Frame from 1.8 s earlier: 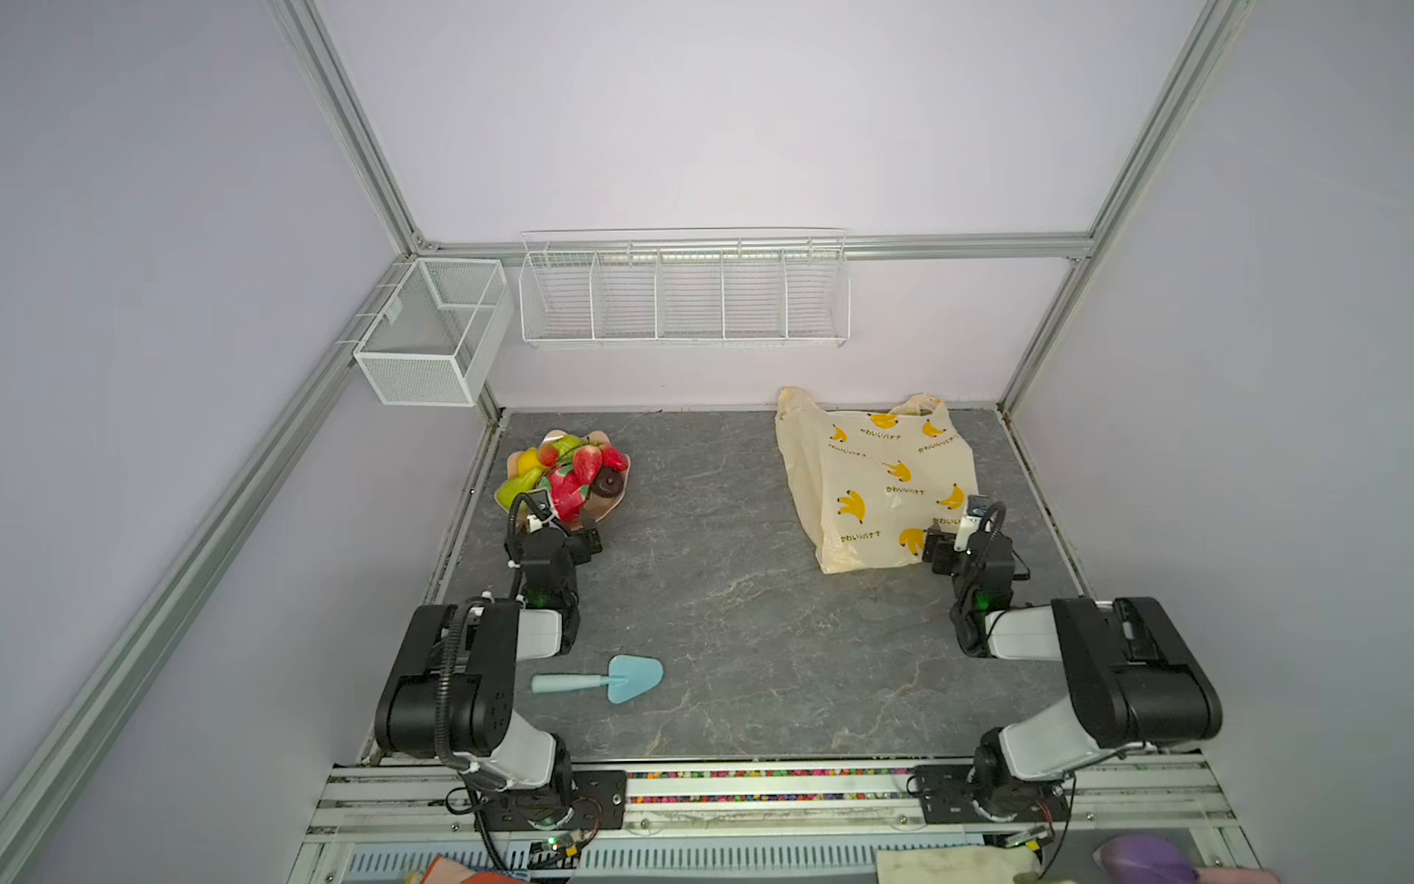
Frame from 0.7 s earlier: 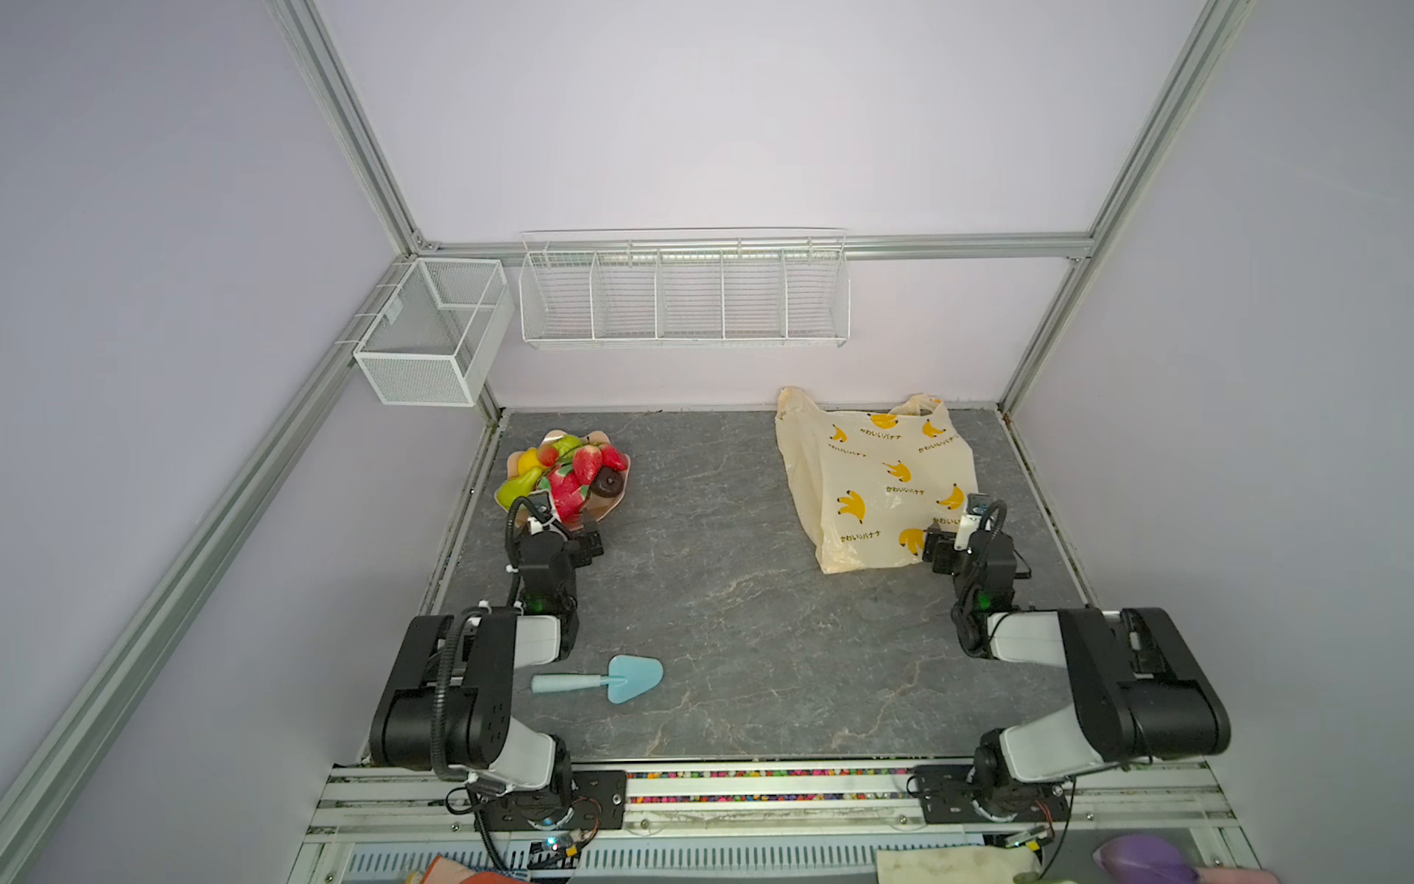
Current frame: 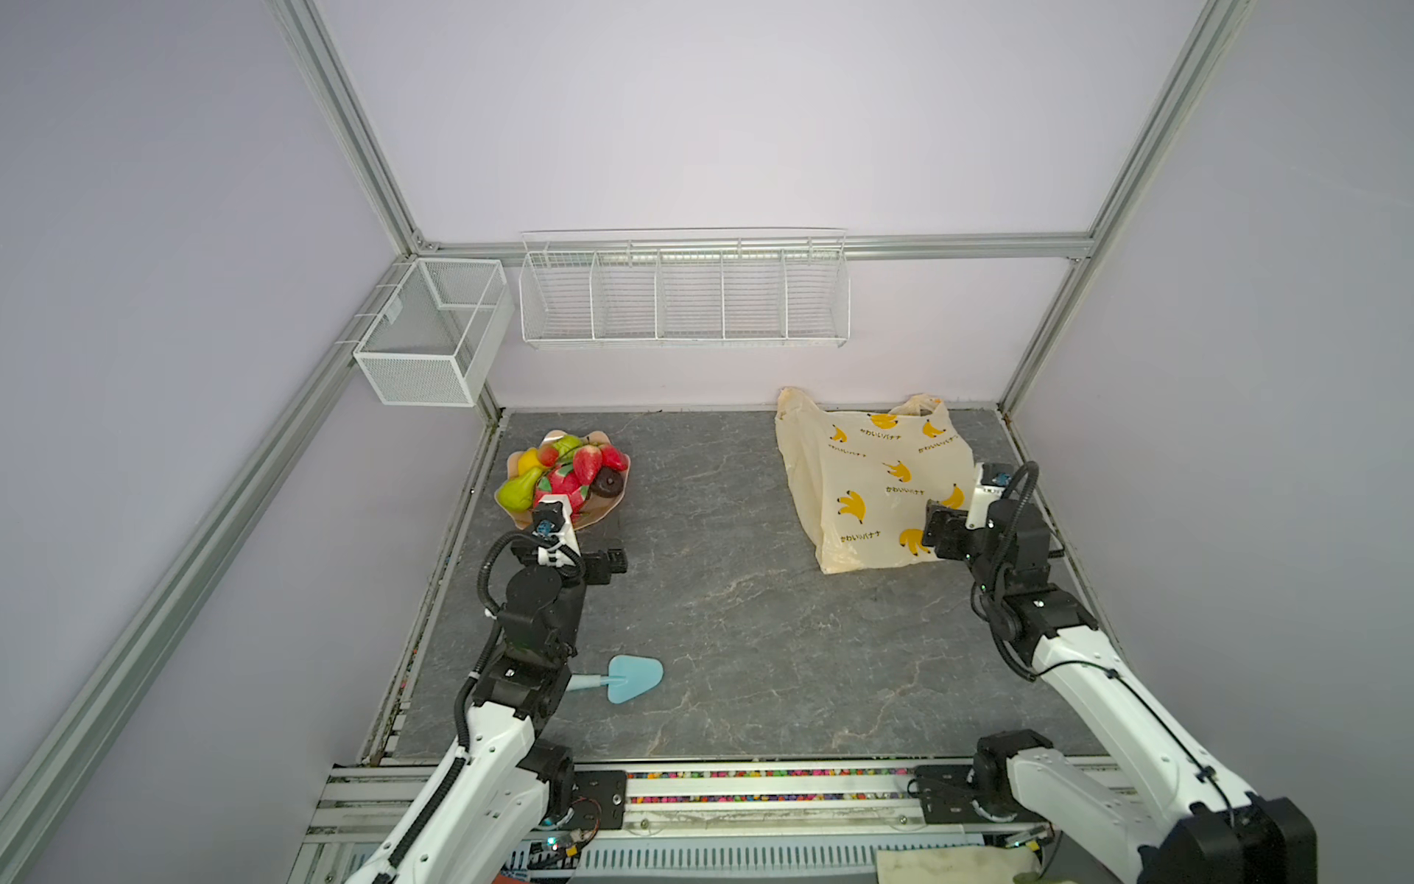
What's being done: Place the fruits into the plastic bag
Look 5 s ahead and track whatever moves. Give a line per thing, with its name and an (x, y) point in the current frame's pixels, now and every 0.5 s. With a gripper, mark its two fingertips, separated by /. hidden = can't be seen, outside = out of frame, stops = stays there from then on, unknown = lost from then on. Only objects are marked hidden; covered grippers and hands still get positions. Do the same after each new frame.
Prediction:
banana-print plastic bag: (877, 482) (877, 482) (877, 482) (877, 482) (877, 511) (850, 556) (853, 572) (866, 561) (873, 552) stops
robot's left gripper: (549, 513)/(613, 511) (592, 515)/(650, 523) (630, 525)/(682, 533) (631, 530)/(682, 533) (644, 506)/(689, 495) (632, 490)/(670, 472) (702, 550)/(725, 542) (767, 595)/(788, 592) (788, 584)/(811, 584) (607, 490)/(661, 478) (562, 516)/(619, 498)
robot's right gripper: (928, 503)/(981, 509) (860, 508)/(906, 506) (796, 493)/(844, 483) (819, 487)/(831, 482) (838, 523)/(840, 522) (847, 608)/(848, 606) (897, 624)/(897, 622) (927, 591)/(955, 549) (908, 497)/(961, 484) (780, 493)/(830, 482) (785, 516)/(817, 499)

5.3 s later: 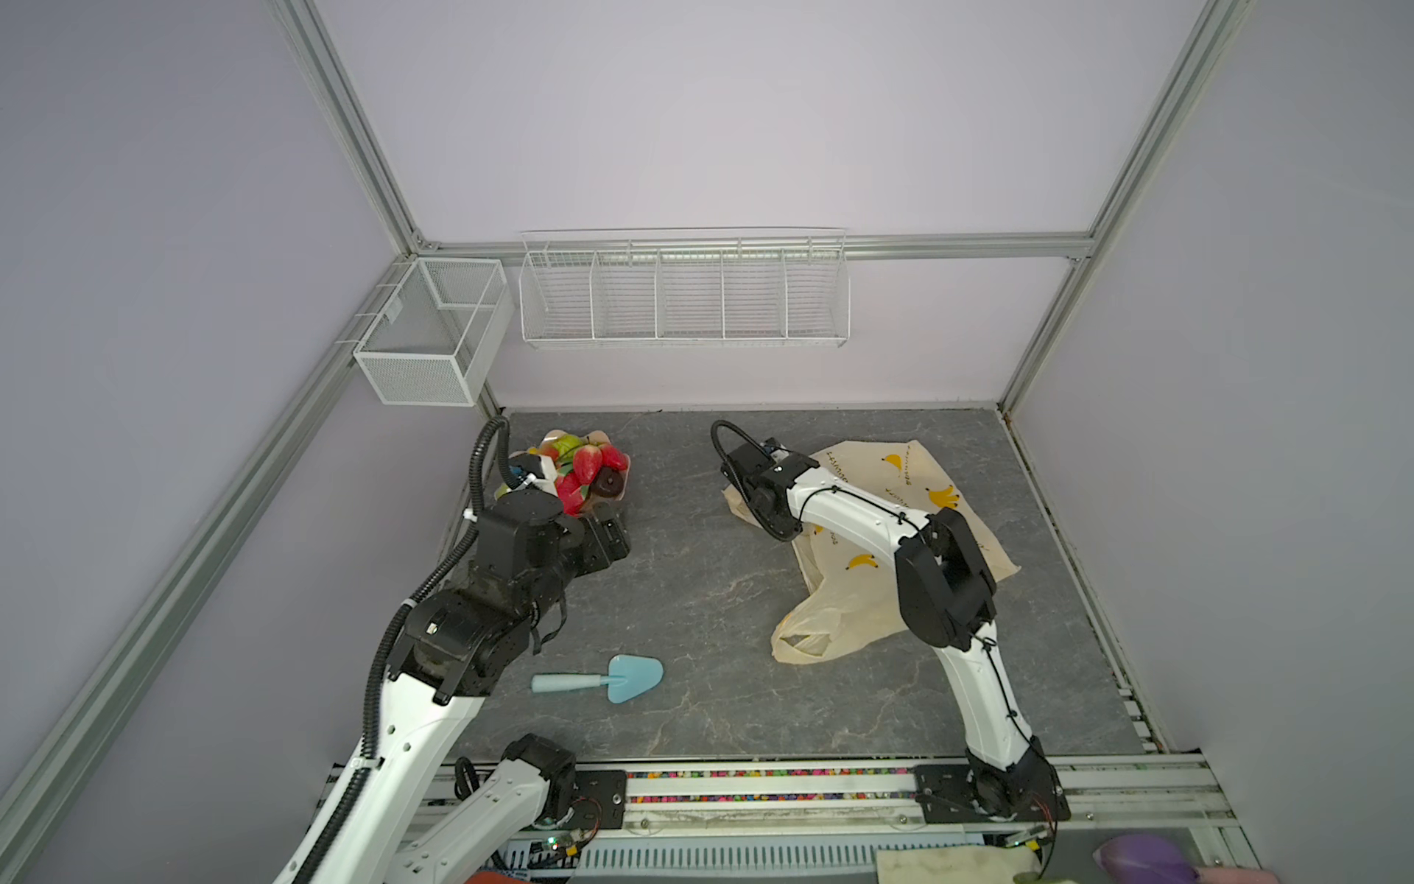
robot's left gripper: (565, 526)/(620, 507) (614, 546)/(656, 529) (704, 532)/(736, 517) (733, 558)/(762, 546) (746, 565)/(776, 555) (768, 544)/(779, 541) (731, 523)/(733, 522) (690, 511)/(720, 506) (584, 480)/(634, 468) (551, 484)/(600, 481) (558, 461)/(601, 460)
robot's right gripper: (803, 504)/(820, 495) (820, 481)/(822, 480) (837, 451)/(839, 450) (840, 456)/(842, 456) (835, 463)/(837, 462) (841, 460)/(844, 460) (845, 468)/(847, 468) (843, 463)/(845, 463) (836, 476)/(838, 476) (829, 473)/(831, 474) (818, 478)/(820, 478)

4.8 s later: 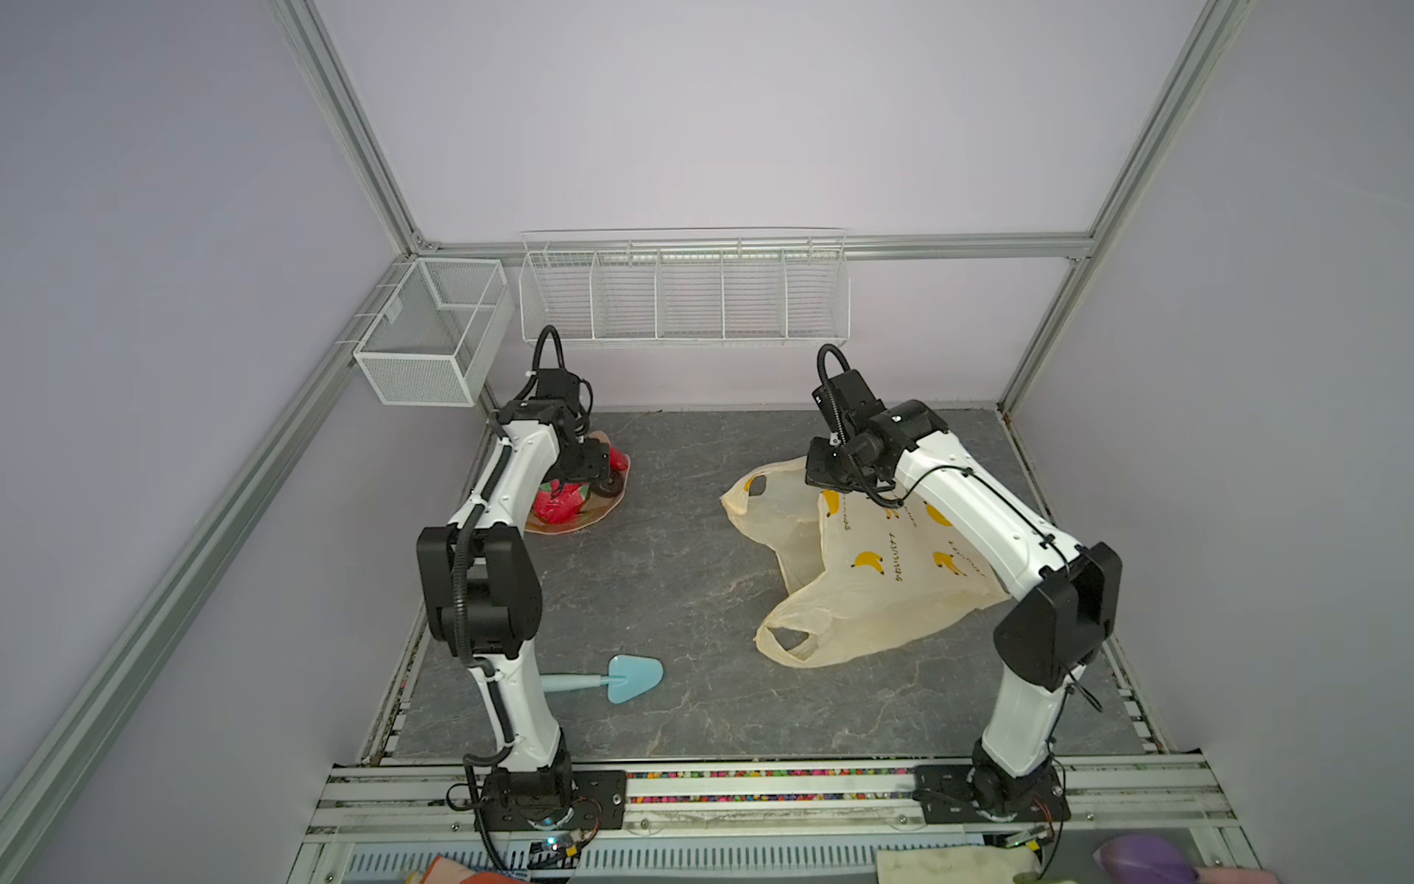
red strawberry: hidden (586, 464) (586, 464) (586, 464) (597, 460) (663, 480) (732, 535) (773, 568) hidden hidden hidden
robot's left gripper: (555, 477)/(601, 476) (565, 462)/(605, 461) (570, 464)/(606, 463) (577, 463)/(601, 462) (579, 450)/(601, 449) (661, 488)/(681, 492) (750, 556)/(766, 562) (779, 555)/(792, 558) (805, 537)/(820, 538) (803, 541)/(836, 543) (762, 517)/(801, 518)

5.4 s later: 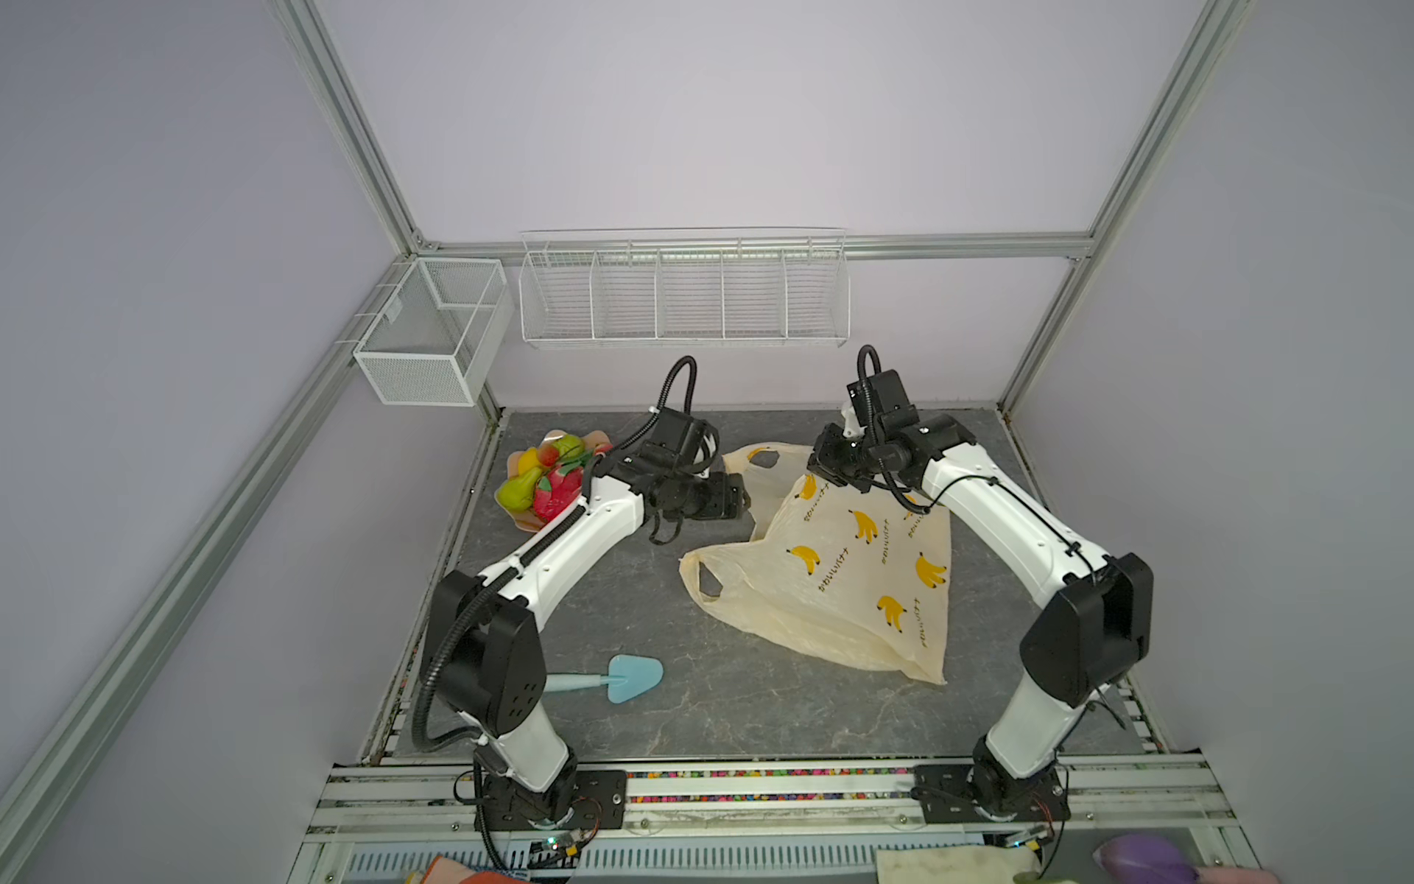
bright red fruit: hidden hidden hidden (614, 460) (614, 460) (614, 460) (614, 460) (612, 456) (628, 463) (672, 489) (716, 515)
robot's left gripper: (704, 506)/(747, 504) (584, 472)/(635, 461) (577, 462)/(620, 445) (590, 460)/(627, 440) (594, 463)/(629, 445) (598, 461)/(627, 446) (600, 462)/(622, 451) (601, 461)/(619, 451) (592, 445)/(611, 437) (644, 467)/(661, 460) (704, 511)/(719, 508)

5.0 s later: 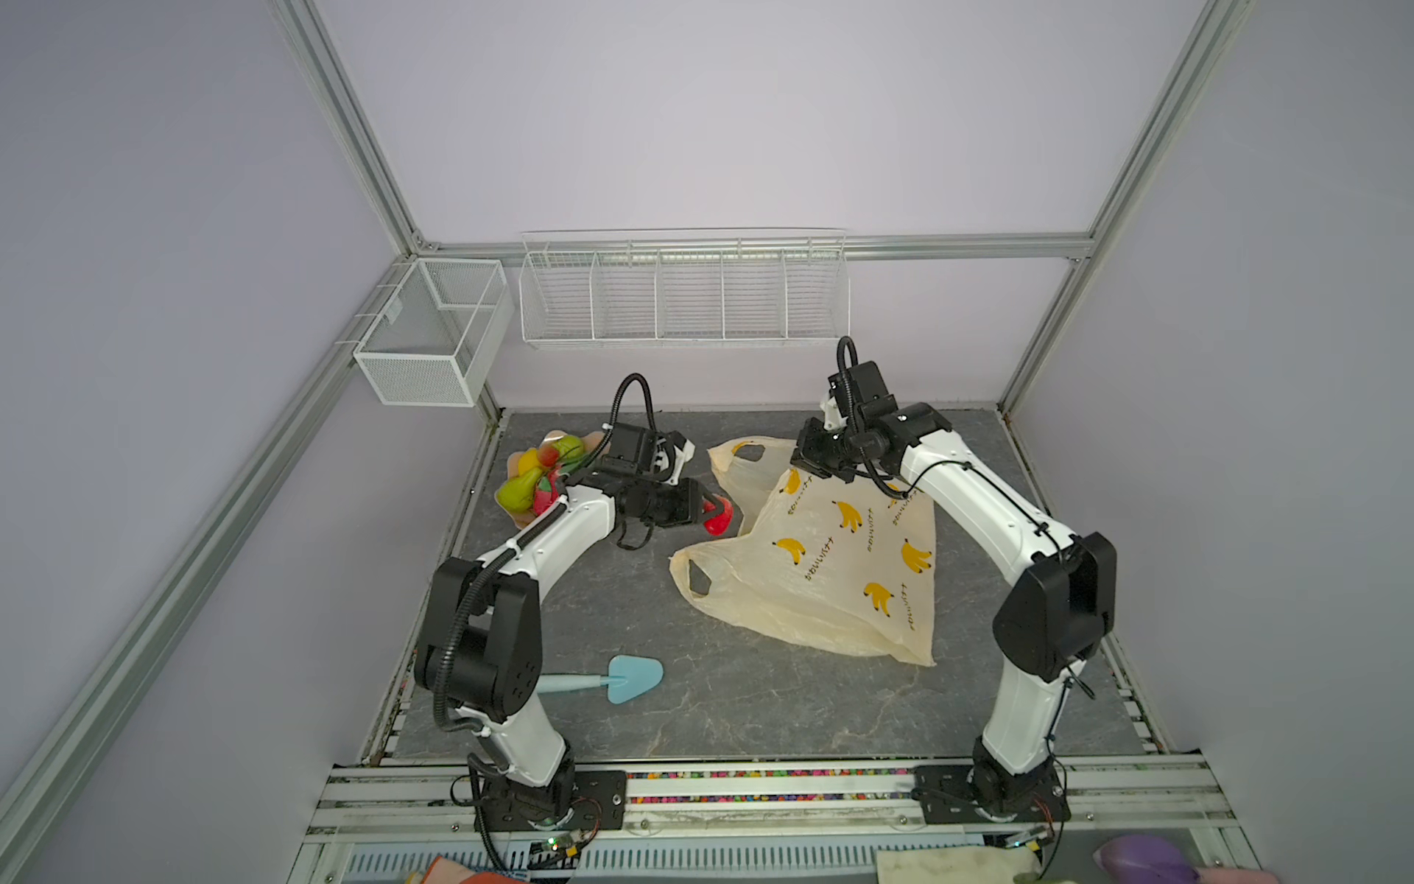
robot's left gripper: (704, 511)/(719, 508) (741, 545)/(756, 544) (769, 537)/(783, 537) (793, 528)/(808, 526) (773, 525)/(804, 520) (714, 520)/(749, 512) (620, 491)/(664, 473) (581, 500)/(614, 465) (595, 504)/(617, 466) stops

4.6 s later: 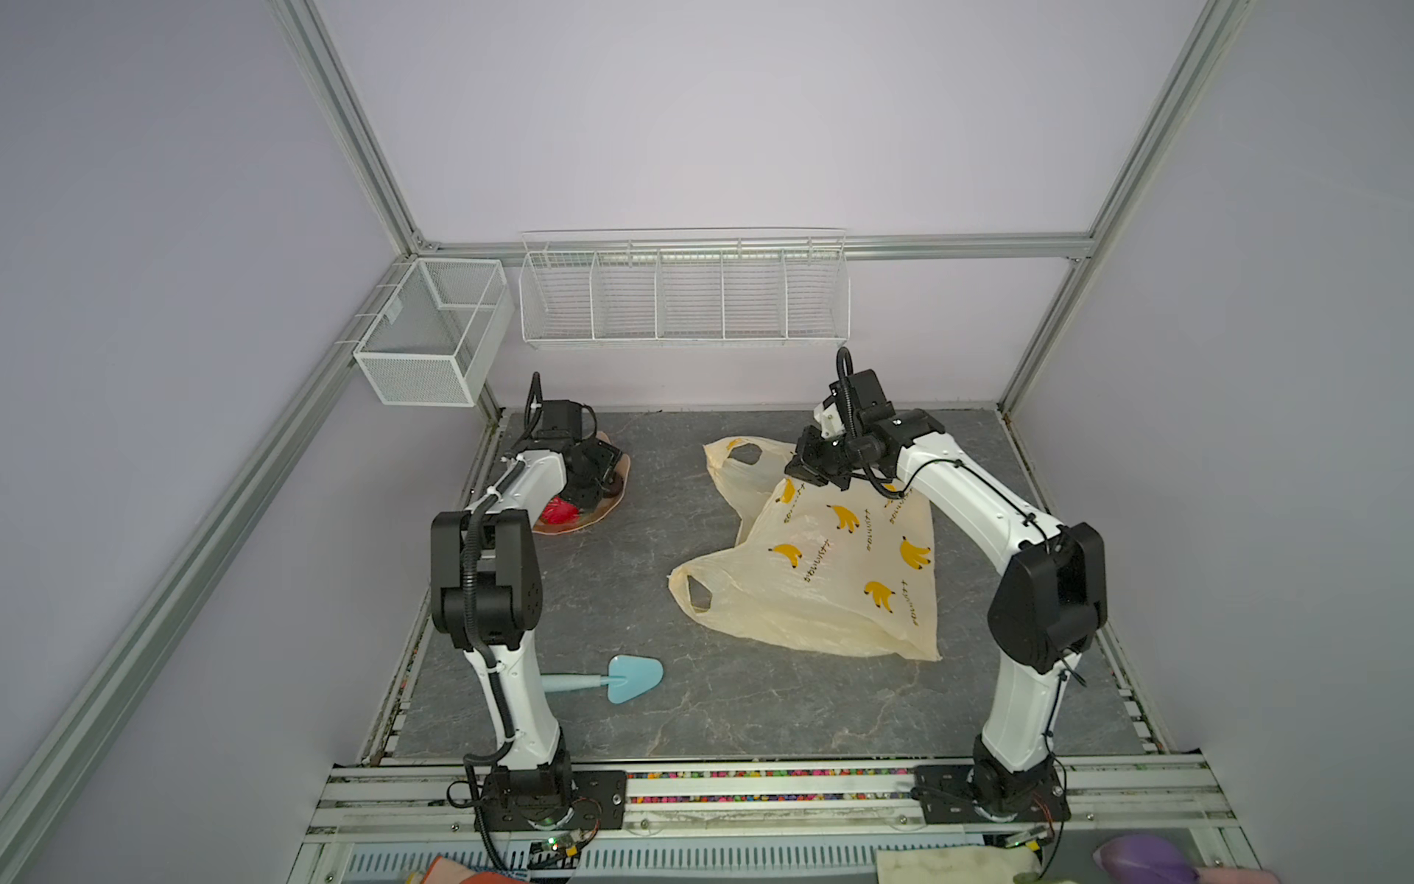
dark purple round fruit: (608, 482) (608, 482) (608, 482) (603, 462) (667, 460) (716, 489) (747, 519) hidden hidden hidden hidden
robot's left gripper: (599, 497)/(616, 461) (596, 498)/(611, 469) (597, 496)/(610, 472) (592, 470)/(606, 448) (657, 463)/(673, 447) (712, 489)/(728, 478) (743, 522)/(759, 513) (788, 525)/(806, 517) (783, 535)/(816, 524) (766, 526)/(808, 513) (713, 523)/(761, 514)

